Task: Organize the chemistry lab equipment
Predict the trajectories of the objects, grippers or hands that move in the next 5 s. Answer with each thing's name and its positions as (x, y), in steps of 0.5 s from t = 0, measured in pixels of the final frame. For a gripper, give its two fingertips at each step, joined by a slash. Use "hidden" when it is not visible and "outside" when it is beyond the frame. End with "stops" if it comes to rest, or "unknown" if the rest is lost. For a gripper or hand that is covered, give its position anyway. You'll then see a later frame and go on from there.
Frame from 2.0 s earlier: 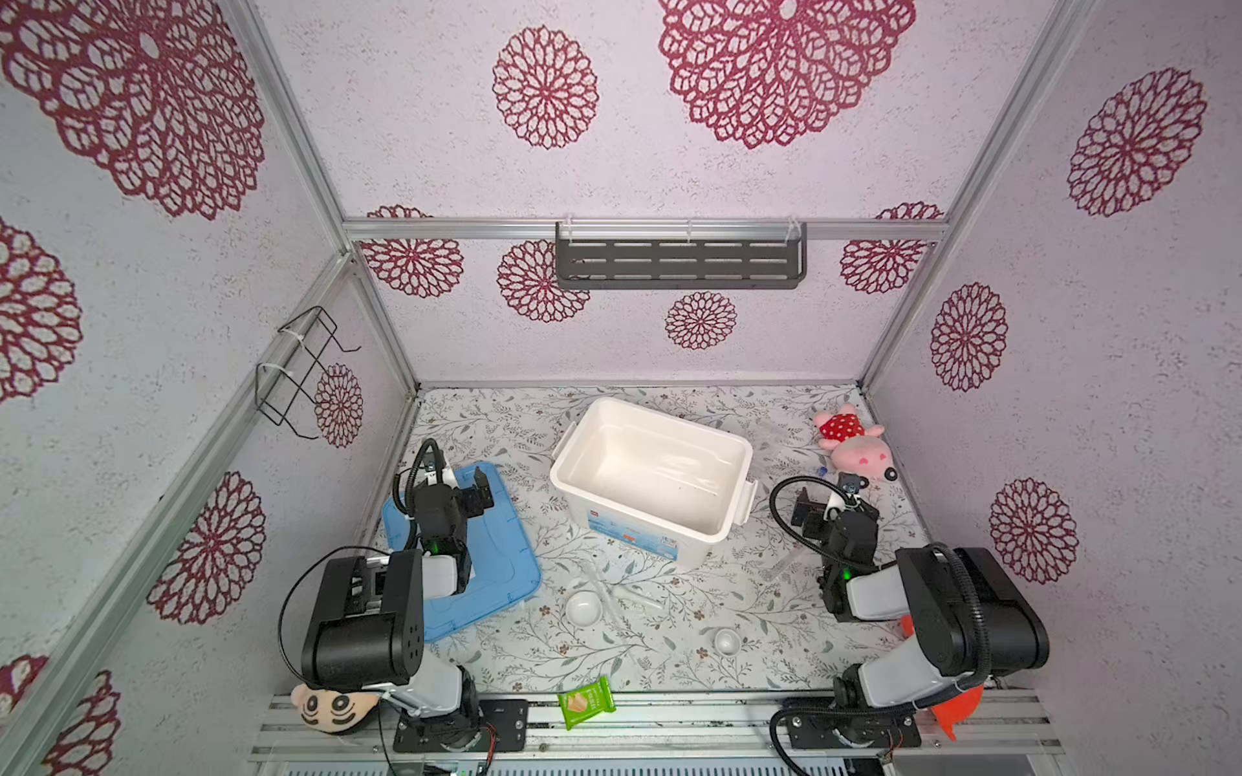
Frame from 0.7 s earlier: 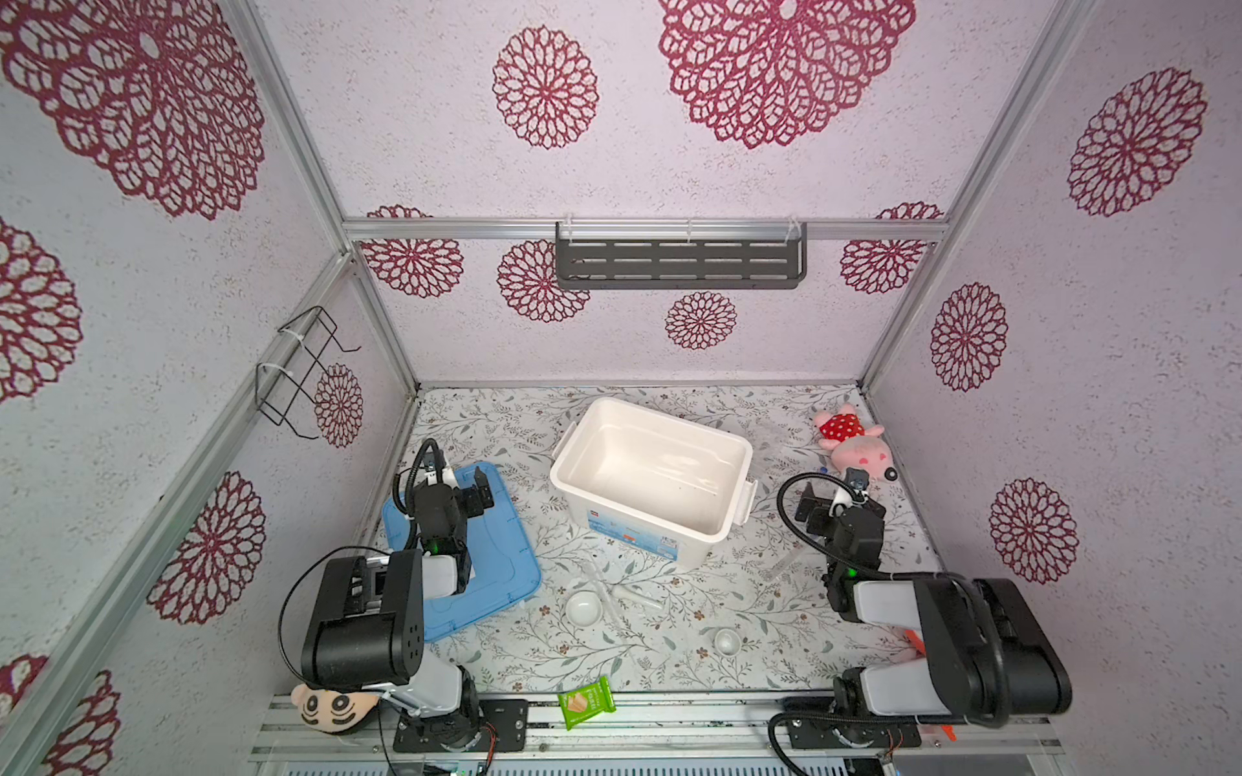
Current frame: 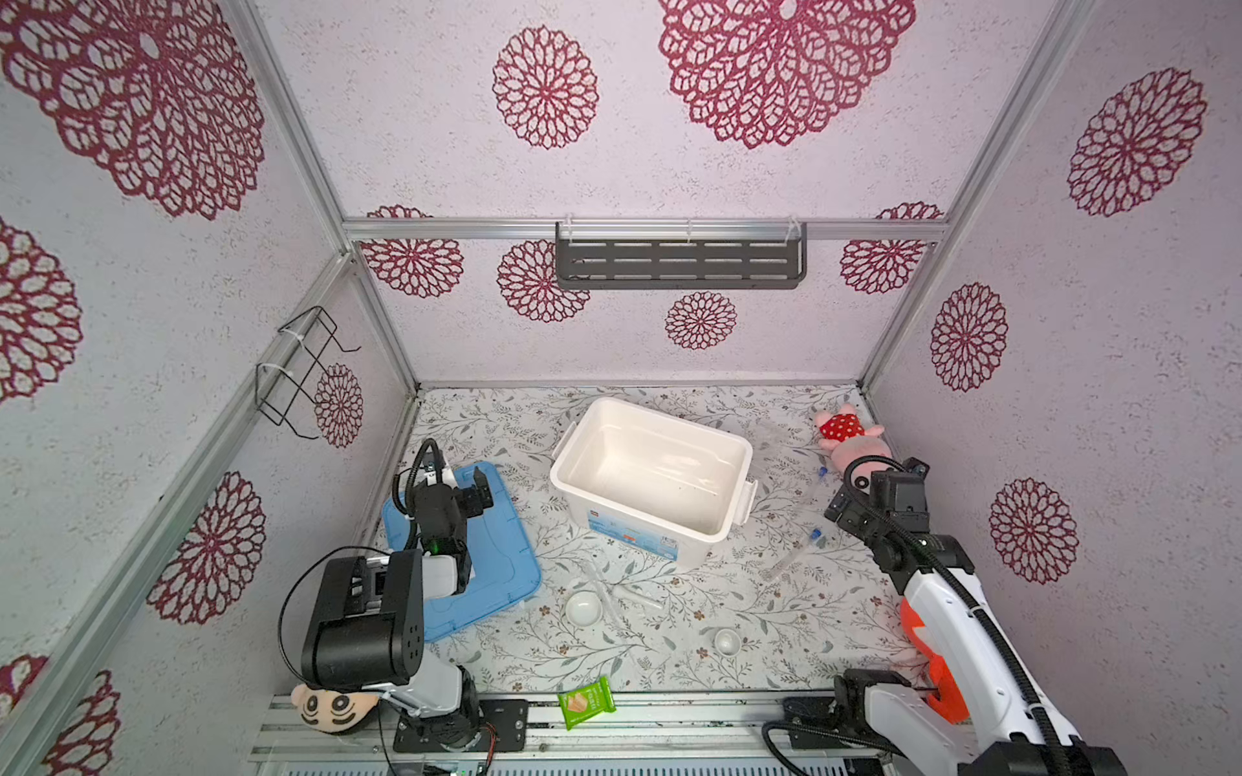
white plastic bin: (652, 479) (652, 479) (652, 479) (628, 464) (596, 446) stops
robot's left gripper: (428, 481)/(476, 470) (412, 469)/(461, 454) (454, 432)/(494, 416) (513, 465)/(550, 455) (505, 471)/(544, 459) (476, 471)/(523, 460) (460, 483)/(511, 474) (448, 491)/(501, 482) (441, 497)/(494, 484) (426, 501)/(480, 483) (417, 487)/(471, 468)
robot's right gripper: (842, 499)/(893, 528) (821, 521)/(866, 553) (760, 515)/(795, 539) (716, 508)/(744, 533) (695, 450)/(725, 471) (743, 438)/(780, 462) (736, 445)/(771, 465) (729, 470)/(763, 481) (728, 494)/(764, 500) (694, 576)/(735, 570) (724, 538)/(775, 546)

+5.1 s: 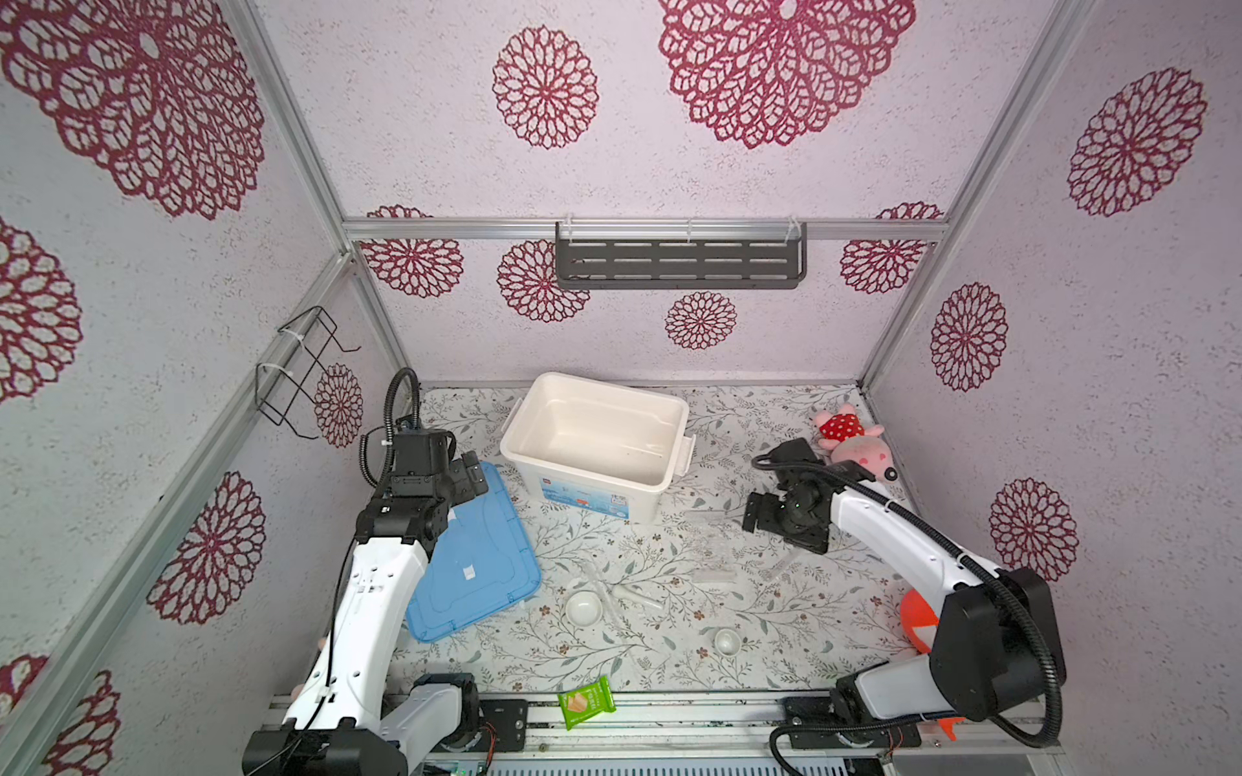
blue-capped test tube: (792, 555) (792, 555) (792, 555) (792, 555) (792, 557) (774, 545) (772, 571) (769, 578) (762, 576) (782, 586) (782, 586)
robot's right gripper: (748, 527)/(797, 543) (813, 534)/(833, 551) (811, 528)/(825, 540) (810, 530)/(822, 540) (811, 534)/(818, 540) (789, 508)/(794, 511) (774, 484)/(779, 485) (772, 490)/(791, 494) (765, 541)/(792, 554) (764, 551)/(787, 562) (774, 558)/(787, 564)

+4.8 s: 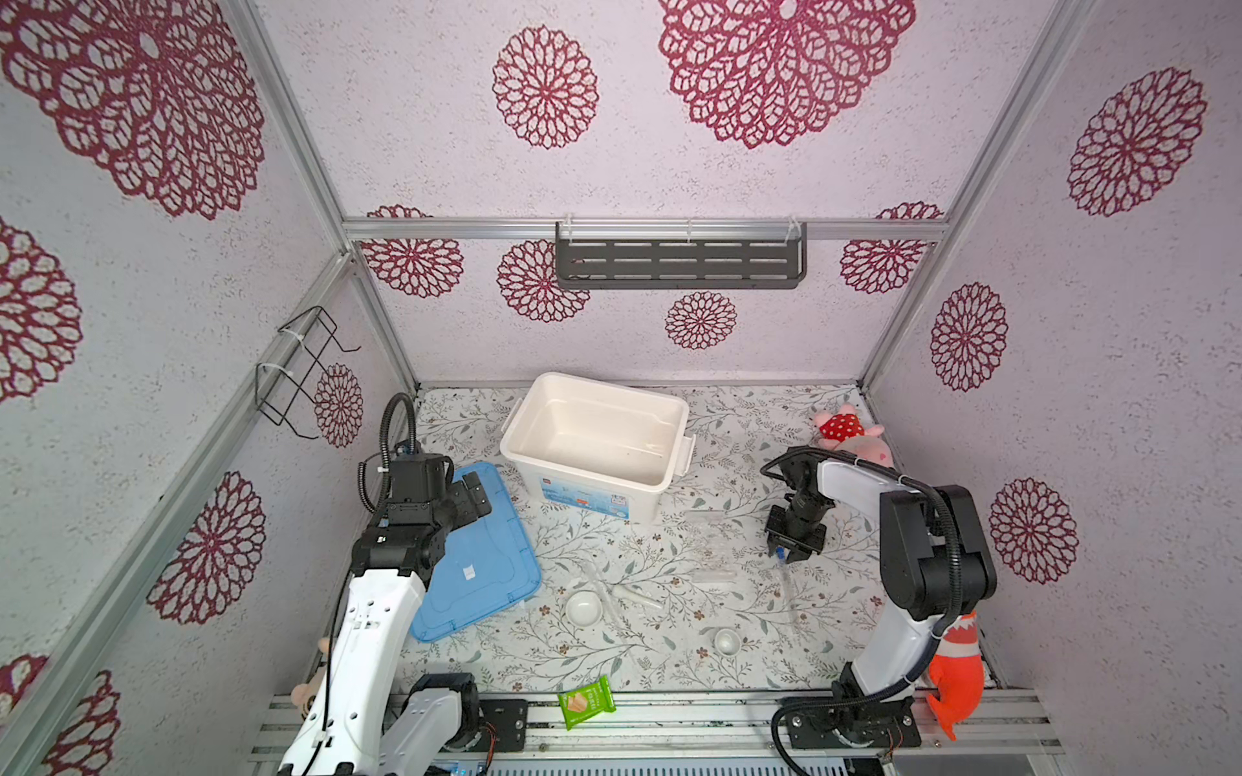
blue-capped test tube: (782, 586) (782, 586) (784, 576) (774, 532) (742, 502) (730, 510) stops
robot's right gripper: (770, 555)/(786, 562) (780, 561)/(789, 564) (778, 548)/(786, 549) (763, 493)/(771, 493) (736, 468)/(743, 467) (731, 479)/(739, 478) (730, 478)/(738, 476) (728, 485)/(739, 483) (735, 467)/(766, 465) (779, 441)/(827, 457) (803, 467)/(837, 480)

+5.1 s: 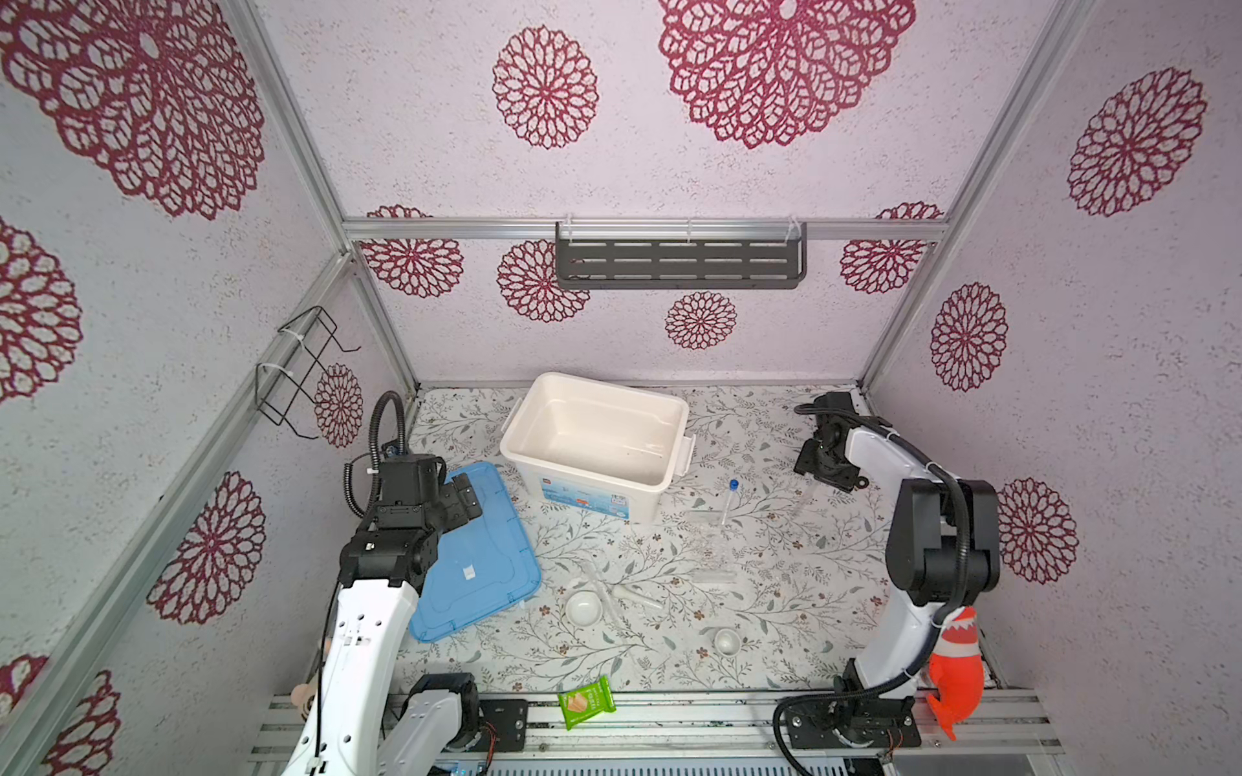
blue-capped test tube: (807, 493) (807, 493) (806, 494) (797, 505) (772, 528) (763, 537) (763, 537) (763, 535) (769, 506) (756, 520) (748, 526)
robot's left gripper: (406, 512)/(462, 489) (405, 519)/(460, 493) (410, 520)/(464, 494) (410, 522)/(463, 495) (411, 522)/(465, 496) (410, 522)/(464, 497) (408, 521)/(463, 496) (406, 514)/(462, 489) (409, 513)/(464, 489) (422, 502)/(474, 476) (430, 492)/(480, 465)
robot's right gripper: (808, 470)/(839, 483) (815, 463)/(836, 473) (814, 470)/(828, 476) (794, 483)/(803, 487) (759, 507)/(768, 508) (753, 516)/(768, 517) (754, 517)/(767, 517) (757, 516)/(764, 516) (765, 479)/(774, 481) (754, 500)/(763, 500) (748, 494)/(756, 494)

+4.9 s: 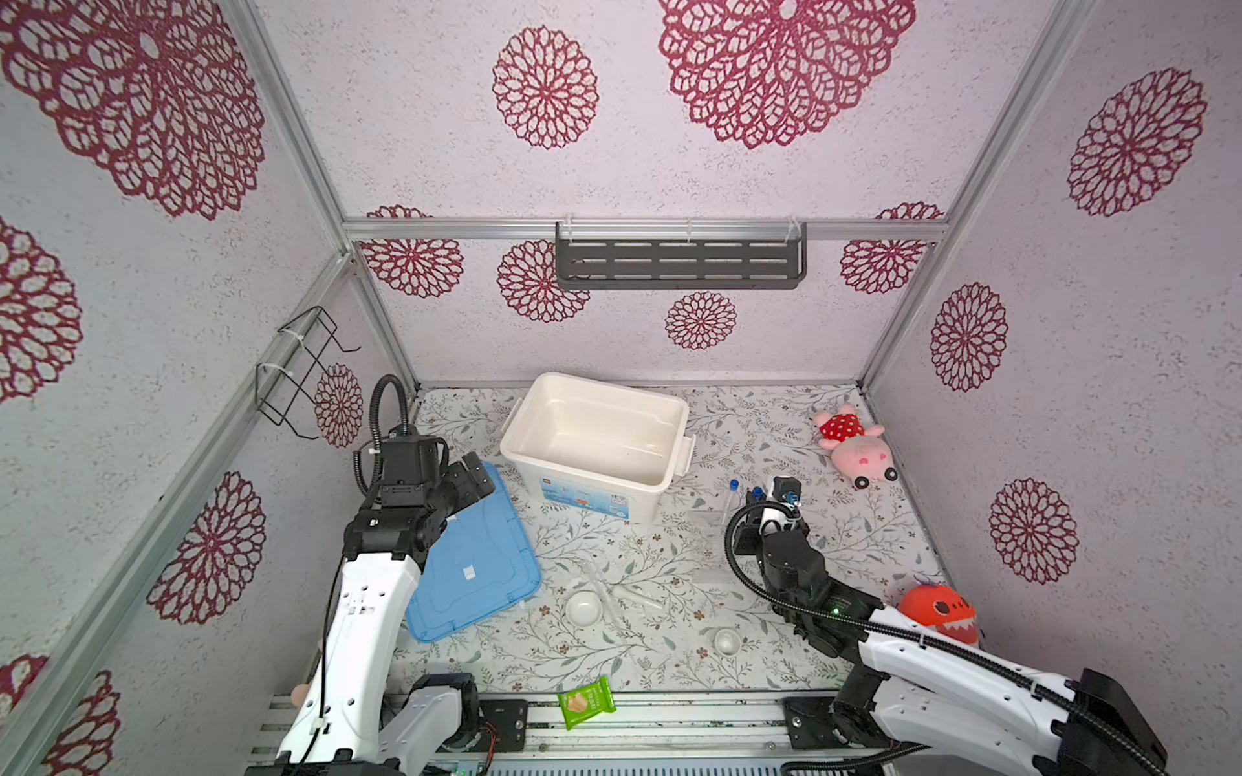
robot's right gripper: (749, 495)/(757, 495) (746, 500)/(754, 500) (737, 498)/(745, 498) (734, 498)/(742, 498) (734, 504)/(745, 504) (732, 505)/(760, 505) (708, 529)/(759, 529) (698, 581)/(747, 577) (688, 584)/(736, 580) (691, 579)/(738, 577) (697, 574)/(740, 574)

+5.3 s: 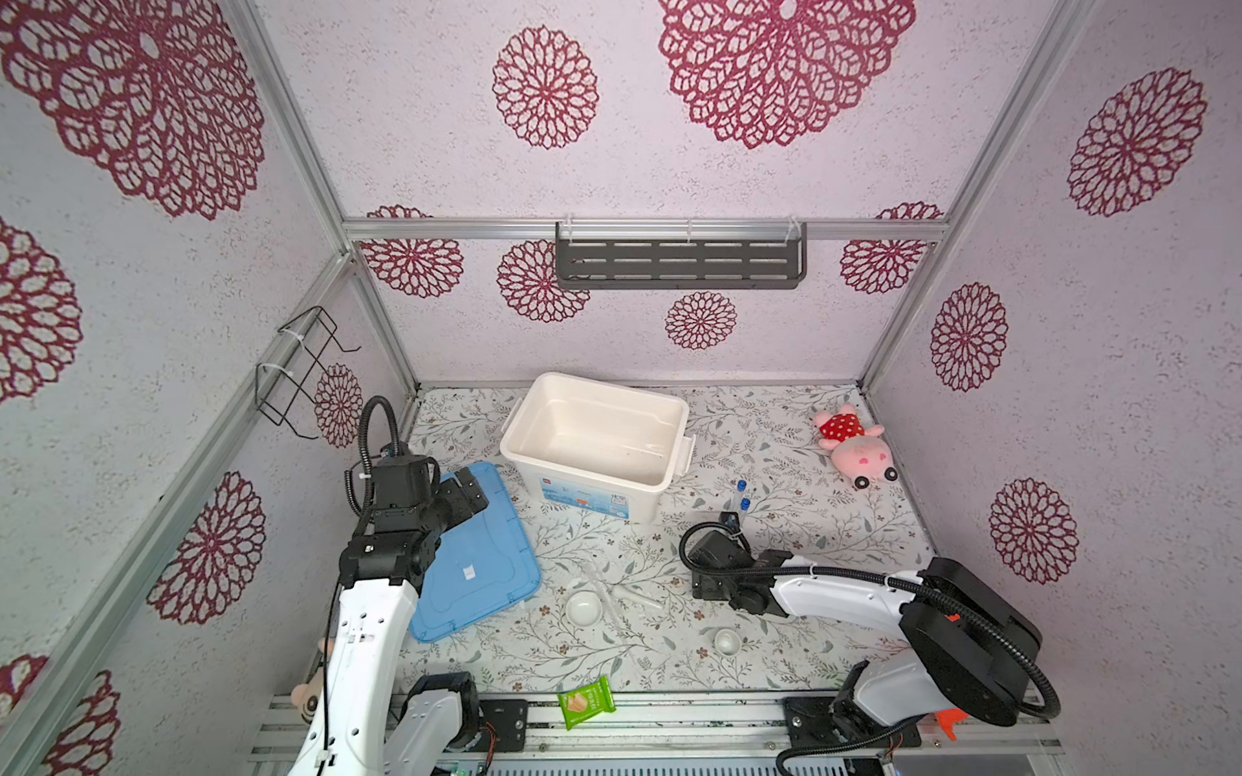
blue-capped test tube: (732, 516) (734, 516) (743, 510) (780, 502) (842, 505) (896, 515) (912, 520) stops
blue-capped test tube: (736, 535) (737, 533) (747, 530) (780, 519) (837, 520) (885, 527) (900, 530) stops
clear test tube rack: (716, 553) (718, 551) (728, 547) (761, 533) (817, 530) (864, 536) (879, 539) stops
robot's left gripper: (425, 508)/(474, 481) (424, 509)/(472, 481) (424, 509)/(472, 481) (423, 509)/(472, 481) (422, 495)/(471, 468) (421, 490)/(470, 464) (420, 491)/(469, 464) (422, 491)/(470, 463) (420, 480)/(468, 452) (446, 472)/(490, 445) (473, 450)/(515, 428)
robot's right gripper: (701, 575)/(742, 576) (704, 576)/(741, 577) (713, 570)/(751, 573) (746, 555)/(784, 561) (798, 545)/(834, 564) (844, 547)/(875, 575) (846, 533)/(877, 566) (841, 523)/(874, 563) (799, 521)/(840, 551) (713, 475)/(752, 484) (666, 465)/(704, 480)

